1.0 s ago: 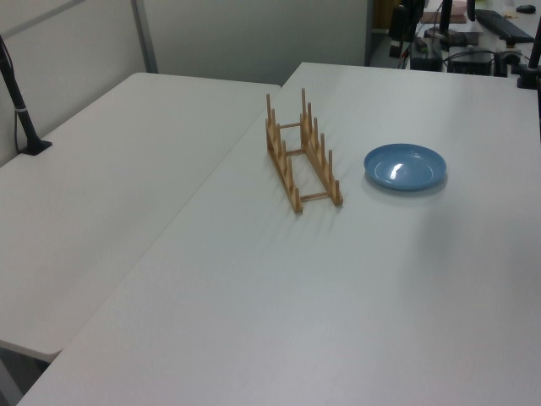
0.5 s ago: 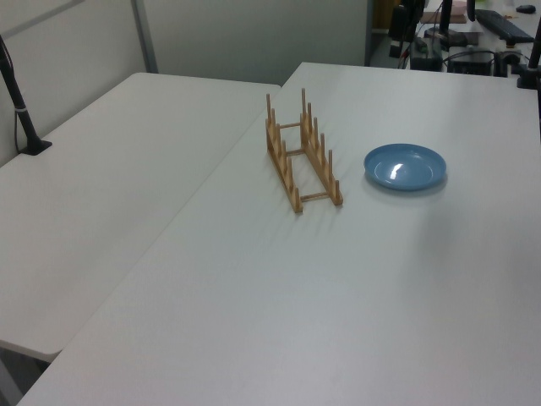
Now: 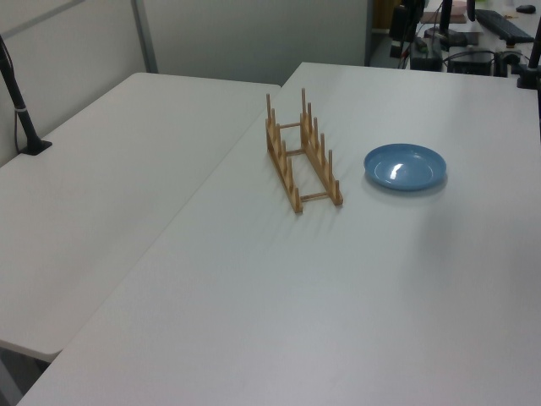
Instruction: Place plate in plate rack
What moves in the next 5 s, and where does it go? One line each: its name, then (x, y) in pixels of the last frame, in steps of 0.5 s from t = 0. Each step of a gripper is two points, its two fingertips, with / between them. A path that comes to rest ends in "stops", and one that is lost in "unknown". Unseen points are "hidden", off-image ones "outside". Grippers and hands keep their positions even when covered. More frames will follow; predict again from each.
blue plate: (405, 167) (405, 167) (405, 167) (405, 167) (405, 167) (404, 167) (399, 166) (384, 157) (375, 125) (355, 81) (325, 74)
gripper: (407, 42)/(395, 57) (426, 50)/(427, 65) (423, 82)/(420, 97) (411, 124)/(408, 139) (410, 134)/(402, 149) (408, 145)/(404, 149) (406, 149)/(403, 152) (400, 142)/(399, 143) (391, 107)/(390, 107) (373, 49)/(372, 50) (348, 37)/(347, 38)

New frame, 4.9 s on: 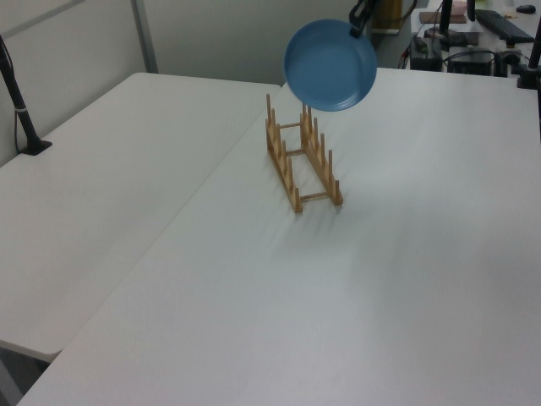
blue plate: (330, 65) (302, 115) (299, 136) (308, 143) (312, 153) (312, 159) stops
gripper: (353, 34)/(352, 35) (329, 81)/(328, 82) (324, 100)/(323, 102) (330, 105)/(329, 107) (333, 118)/(332, 120) (334, 99)/(323, 118) (355, 71)/(327, 97) (398, 78)/(366, 98) (421, 59)/(392, 72) (411, 44)/(401, 56) (409, 48)/(400, 61)

